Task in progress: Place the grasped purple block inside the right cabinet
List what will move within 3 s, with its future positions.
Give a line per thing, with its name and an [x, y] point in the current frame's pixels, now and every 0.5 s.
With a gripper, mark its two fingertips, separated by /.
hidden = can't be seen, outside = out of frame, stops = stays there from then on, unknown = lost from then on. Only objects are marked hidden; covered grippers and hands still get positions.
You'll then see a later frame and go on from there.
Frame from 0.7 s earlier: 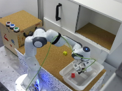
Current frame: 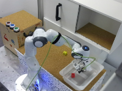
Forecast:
gripper: [86, 69]/[82, 63] [84, 69]/[82, 66] [87, 64]/[85, 62] [92, 50]/[90, 49] [94, 38]/[92, 38] [96, 37]/[93, 36] [98, 37]/[94, 36]

